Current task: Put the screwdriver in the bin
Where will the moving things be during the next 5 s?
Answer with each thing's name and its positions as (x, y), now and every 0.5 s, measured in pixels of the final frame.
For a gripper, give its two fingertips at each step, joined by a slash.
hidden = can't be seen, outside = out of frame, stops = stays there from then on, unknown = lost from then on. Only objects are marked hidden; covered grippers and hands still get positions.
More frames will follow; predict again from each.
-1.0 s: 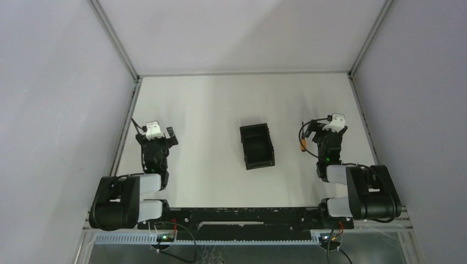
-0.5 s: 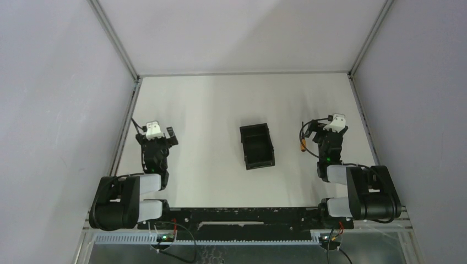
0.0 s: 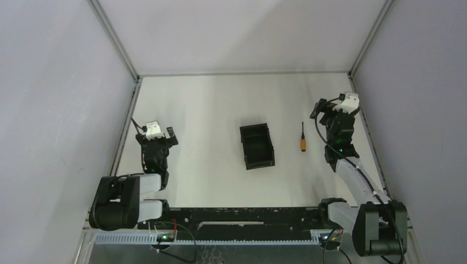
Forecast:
orange-handled screwdriver: (303, 139) (303, 139) (303, 139) (303, 138) (302, 138) (298, 131) (291, 116) (269, 117) (259, 128) (258, 139) (256, 143)
right gripper: (312, 117)/(322, 123) (309, 107)/(321, 110) (302, 123)/(317, 126) (300, 133)/(313, 136) (300, 135)/(306, 137) (296, 128)/(299, 130) (289, 113)/(291, 115) (267, 115)/(269, 117) (258, 128)/(260, 129) (257, 139)/(260, 140) (255, 142)/(258, 143)

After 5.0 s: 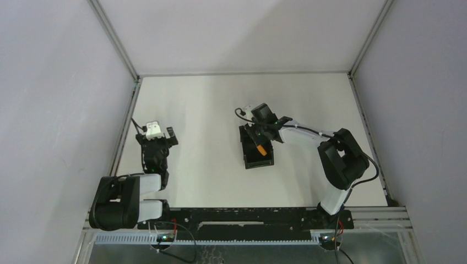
right gripper: (255, 142)/(258, 143) (264, 112)/(274, 111) (302, 102)/(314, 104) (303, 130)/(314, 134) (297, 131)/(308, 135) (292, 133)/(302, 136) (286, 135)/(295, 138) (280, 136)/(289, 139) (274, 138)/(283, 141) (268, 140)/(276, 142) (262, 141)/(270, 144)

